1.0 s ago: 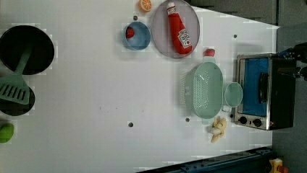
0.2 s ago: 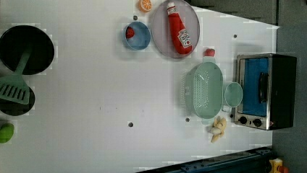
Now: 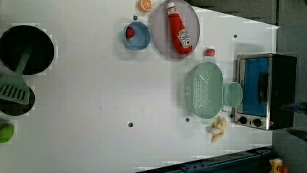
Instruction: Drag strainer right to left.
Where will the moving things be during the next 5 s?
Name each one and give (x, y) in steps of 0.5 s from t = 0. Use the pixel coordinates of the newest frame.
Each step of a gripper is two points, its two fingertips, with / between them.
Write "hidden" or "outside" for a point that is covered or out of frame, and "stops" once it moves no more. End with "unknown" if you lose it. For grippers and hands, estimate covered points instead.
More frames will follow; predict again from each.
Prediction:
green oval strainer: (204, 90) (204, 90) (204, 90) (204, 90) (199, 89) (192, 88) (184, 87) (175, 90) (158, 88) (138, 88) (128, 87)
black robot gripper: (281, 107)/(287, 130) (215, 103)/(224, 123) (203, 82)/(207, 102) (195, 84)/(194, 104) (189, 84)/(189, 104) (181, 83)/(180, 103) (172, 81)/(171, 102) (162, 82)/(161, 103) (139, 83)/(141, 105) (122, 83)/(124, 106) (112, 80)/(112, 103)

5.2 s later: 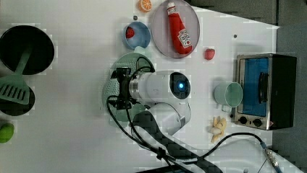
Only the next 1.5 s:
black robot gripper: (111, 78)/(108, 101) (127, 71)/(130, 96) (144, 63)/(151, 90) (153, 59)/(163, 86)

